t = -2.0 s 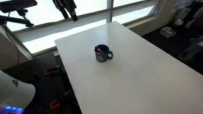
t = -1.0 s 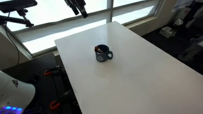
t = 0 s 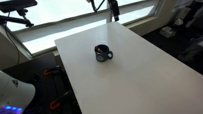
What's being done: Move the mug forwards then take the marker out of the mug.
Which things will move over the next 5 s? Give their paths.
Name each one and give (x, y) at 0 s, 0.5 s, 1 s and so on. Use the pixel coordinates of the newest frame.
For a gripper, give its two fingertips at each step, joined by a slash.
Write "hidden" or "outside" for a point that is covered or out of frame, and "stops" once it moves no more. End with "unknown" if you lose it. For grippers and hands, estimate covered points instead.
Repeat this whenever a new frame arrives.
dark blue mug: (103, 53) (103, 53) (103, 53) (103, 53) (103, 53) (103, 53) (99, 57) (92, 60) stops
orange marker: (101, 51) (101, 51) (101, 51) (101, 51) (101, 51) (100, 51) (98, 55) (93, 59) stops
gripper: (117, 20)/(113, 12) (112, 23)/(109, 14) (109, 32)/(107, 23) (103, 44)/(103, 36) (100, 49)/(100, 41) (99, 53)/(98, 45) (94, 55)/(94, 51) (91, 55)/(91, 55) (92, 54)/(92, 54) (92, 36)/(92, 36) (93, 33)/(92, 31)

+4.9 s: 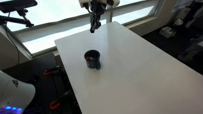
gripper: (93, 32)/(92, 31) (93, 35)/(91, 30) (88, 42)/(84, 34) (92, 56)/(83, 49) (96, 56)/(86, 50) (102, 56)/(92, 50) (98, 55)/(89, 50) (96, 55)/(90, 51) (96, 57)/(90, 52) (96, 56)/(90, 51) (94, 58)/(89, 54)

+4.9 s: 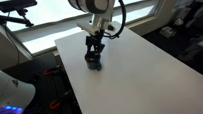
orange marker: (93, 60) (92, 61) (92, 61) (91, 60) (94, 51) (104, 42) (117, 55) (121, 68) (119, 74) stops
gripper: (94, 57)/(89, 53) (93, 61)/(88, 57) (90, 62)/(88, 60) (90, 61)/(88, 60) (91, 52)/(89, 50) (102, 40)/(100, 39) (116, 53)/(115, 52) (119, 72)/(118, 70) (115, 75)/(114, 74) stops

